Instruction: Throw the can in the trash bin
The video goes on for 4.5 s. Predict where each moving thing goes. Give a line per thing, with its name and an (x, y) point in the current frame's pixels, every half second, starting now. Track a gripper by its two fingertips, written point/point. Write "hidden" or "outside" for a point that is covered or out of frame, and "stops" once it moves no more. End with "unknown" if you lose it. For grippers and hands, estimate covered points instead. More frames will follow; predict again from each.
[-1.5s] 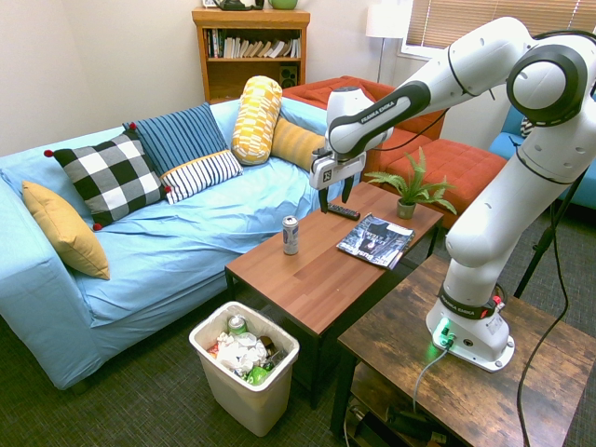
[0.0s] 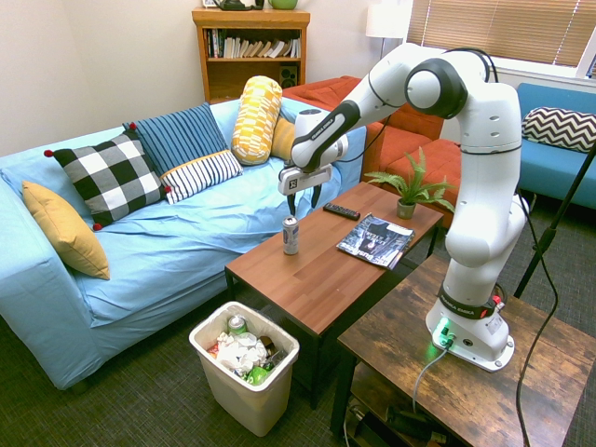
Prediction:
silver drink can: (291, 236) (291, 236) (291, 236) (290, 235) (290, 234) (282, 226) (258, 221) (237, 236) (231, 258) (227, 269)
robot gripper: (292, 215)/(313, 208) (287, 223)/(307, 216) (284, 229)/(304, 222) (283, 231)/(302, 224) (284, 230)/(300, 224) (277, 222)/(291, 217) (252, 217)/(268, 211) (231, 234)/(247, 226) (224, 258)/(240, 249) (220, 270)/(236, 261)

